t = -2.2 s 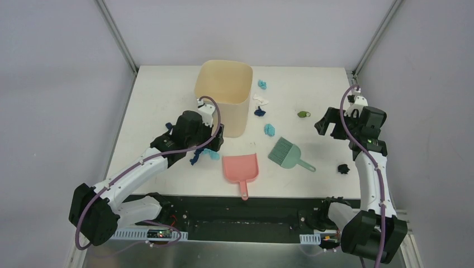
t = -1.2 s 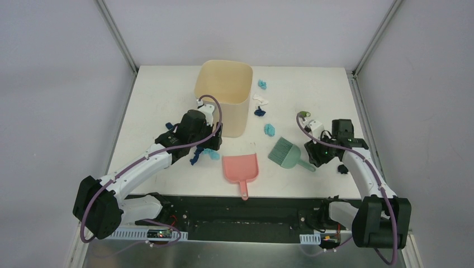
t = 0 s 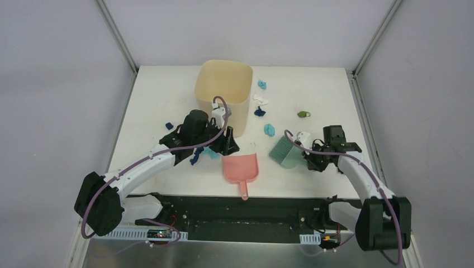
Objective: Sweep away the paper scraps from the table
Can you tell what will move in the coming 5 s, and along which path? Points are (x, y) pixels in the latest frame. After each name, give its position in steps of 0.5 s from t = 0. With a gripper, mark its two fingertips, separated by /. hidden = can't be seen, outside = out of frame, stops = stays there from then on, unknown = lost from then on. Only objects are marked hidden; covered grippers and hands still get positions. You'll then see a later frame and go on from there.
green hand brush: (290, 154) (287, 155) (285, 157) (282, 159) (276, 163) (264, 166) (255, 162) (259, 158) (265, 159) (270, 161) (271, 172)
robot's left gripper: (231, 142)/(239, 147) (262, 153)/(271, 153) (277, 152)/(278, 152) (270, 158)/(275, 158) (278, 161)/(278, 161) (257, 167)/(257, 167) (248, 162)/(248, 162) (254, 158)/(254, 158) (258, 151)/(258, 151) (246, 141)/(253, 152) (257, 156)/(259, 164)
robot's right gripper: (310, 166)/(310, 165) (309, 169)/(310, 168) (308, 172)/(308, 170) (305, 172)/(306, 170) (304, 173)/(305, 170) (285, 156)/(291, 147) (283, 164)/(285, 157) (282, 159)/(284, 153) (283, 156)/(283, 156) (290, 155)/(290, 155) (290, 169)/(290, 168)

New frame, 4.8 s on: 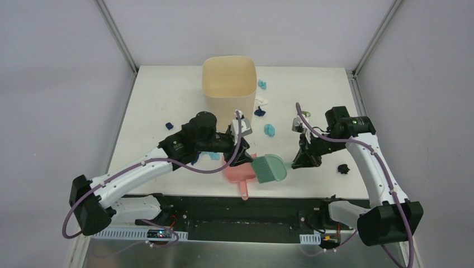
green hand brush: (273, 168) (269, 174) (267, 177) (265, 180) (267, 178) (268, 176) (270, 172) (279, 158) (290, 145) (293, 143) (288, 106)
robot's left gripper: (251, 147)/(255, 158) (261, 162)/(262, 168) (262, 168)/(262, 168) (259, 172)/(259, 173) (261, 165)/(261, 165) (262, 164)/(262, 164) (256, 154)/(260, 160) (233, 187)/(247, 192) (237, 187)/(250, 189) (243, 187)/(248, 188) (237, 185)/(241, 188)
robot's right gripper: (293, 166)/(293, 165) (287, 169)/(287, 169) (286, 171)/(286, 167) (293, 162)/(296, 150) (289, 172)/(290, 162) (287, 168)/(287, 164) (287, 163)/(287, 163) (300, 144)/(301, 144) (302, 143)/(303, 143) (304, 142)/(305, 142) (299, 102)/(299, 102)

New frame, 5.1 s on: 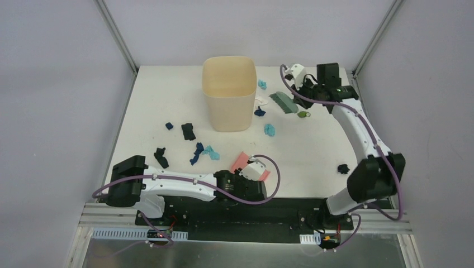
green hand brush: (287, 101) (277, 82) (271, 79) (273, 102) (288, 115) (312, 102) (317, 99) (315, 102) (300, 111) (269, 134) (269, 139)
small light blue paper scrap: (262, 84) (262, 84) (262, 84) hidden (269, 128) (272, 136) (273, 137) (273, 137) (273, 137) (264, 147) hidden
white paper scrap: (261, 100) (261, 100) (261, 100) (262, 115) (265, 135) (266, 143) (267, 144) (267, 144) (265, 144) (262, 151) hidden
dark blue paper scrap: (260, 112) (260, 112) (260, 112) (260, 122) (259, 139) (259, 148) (258, 150) (258, 150) (259, 150) hidden hidden
light blue paper scrap: (270, 130) (270, 130) (270, 130) (271, 135) (275, 145) (277, 155) stops
green paper scrap: (304, 114) (304, 114) (304, 114) (304, 114) hidden (304, 114) (304, 114) (304, 114) (295, 117) (262, 140) hidden
robot's left gripper: (235, 187)/(239, 190) (228, 189)/(232, 192) (231, 191)/(235, 194) (233, 190)/(237, 193) (234, 188)/(238, 191) (232, 183)/(238, 187) (226, 184)/(237, 192) (232, 191)/(236, 195) (230, 185)/(233, 188) (231, 185)/(234, 189) (235, 182)/(239, 186)
robot's right gripper: (295, 100)/(296, 99) (286, 84)/(287, 83) (278, 79)/(278, 78) (279, 104)/(279, 103) (289, 127)/(289, 127) (317, 99)/(317, 98) (321, 97)/(322, 96) (317, 100)/(318, 99) (300, 110)/(301, 109) (272, 132)/(272, 131) (268, 145)/(268, 144)

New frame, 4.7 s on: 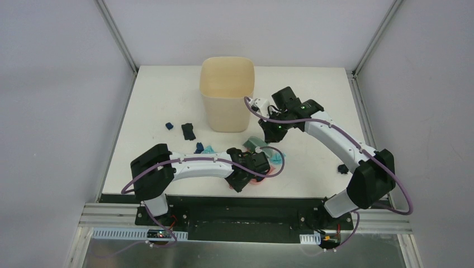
pink dustpan: (253, 170) (251, 167) (249, 169) (253, 174) (257, 178) (258, 178) (259, 178) (260, 177) (263, 173) (265, 170) (259, 148)
green hand brush: (260, 144) (278, 135) (296, 132) (286, 143) (277, 150) (278, 148) (278, 147) (277, 146) (285, 139) (294, 133) (288, 140)
small light blue paper scrap: hidden hidden hidden hidden hidden hidden hidden hidden hidden (260, 158) (251, 138)
dark blue paper scrap: hidden hidden (253, 177) (257, 182) (262, 186) (262, 186) (263, 187) (264, 187) (267, 184) (270, 181) (263, 162)
light blue paper scrap: (277, 158) (277, 158) (278, 158) hidden hidden hidden hidden hidden hidden (273, 158) (265, 138)
robot's right gripper: (267, 140)/(267, 140) (275, 132)/(276, 131) (300, 130)/(300, 130) (299, 132)/(300, 132) (278, 147)/(279, 147) (288, 138)/(289, 138) (293, 134)/(293, 134) (281, 143)/(281, 143) (289, 139)/(290, 139) (301, 129)/(301, 129) (301, 133)/(302, 133)

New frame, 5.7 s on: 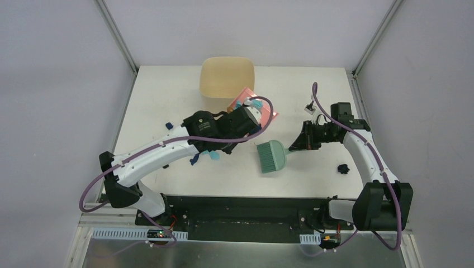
pink dustpan: (251, 111) (208, 83) (192, 75) (192, 71) (194, 60) (195, 55) (208, 63) (210, 63) (218, 69) (218, 67) (210, 63)
small light blue paper scrap: (240, 104) hidden hidden hidden (185, 57) (191, 55) (217, 67) hidden hidden hidden hidden
dark blue paper scrap: (256, 130) (216, 99) (202, 92) hidden hidden hidden hidden hidden hidden hidden hidden
light blue paper scrap: (256, 104) (211, 72) (197, 65) hidden (213, 60) (214, 59) (228, 76) hidden hidden hidden hidden
green paper scrap: hidden hidden hidden hidden hidden (184, 63) (199, 70) hidden hidden (229, 80) (224, 76)
robot's left gripper: (225, 137)/(229, 142) (186, 114)/(192, 117) (173, 107)/(179, 110) (175, 99)/(180, 102) (174, 85)/(179, 88) (173, 79)/(177, 83) (182, 78)/(184, 83) (182, 74)/(184, 79) (193, 70)/(193, 74) (190, 69)/(190, 73) (183, 70)/(183, 75)

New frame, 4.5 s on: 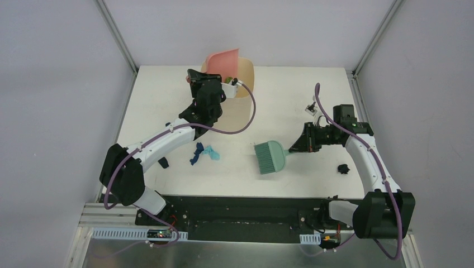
pink dustpan: (218, 67) (210, 64) (208, 56) (227, 60) (235, 123) (247, 162) (257, 164) (256, 164) (256, 164) (250, 156) (244, 150)
green hand brush: (274, 155) (274, 156) (274, 156) (275, 156) (294, 150) (318, 145) (315, 148) (315, 150) (327, 150) (350, 158) (356, 163)
robot's left gripper: (191, 69)/(191, 73) (182, 70)/(183, 75) (179, 59)/(180, 64) (191, 70)/(195, 76) (204, 145)/(207, 150) (226, 177)/(229, 181) (238, 176)/(243, 183) (232, 176)/(238, 182) (234, 178)/(238, 181) (228, 170)/(232, 174) (216, 168)/(220, 172)
robot's right gripper: (290, 150)/(290, 150) (290, 150)/(290, 150) (290, 150)/(290, 150) (291, 150)/(291, 150) (302, 143)/(303, 143) (329, 141)/(330, 141) (327, 143)/(328, 143) (327, 144)/(328, 144) (335, 144)/(336, 144) (376, 146)/(377, 146) (352, 155)/(353, 155)

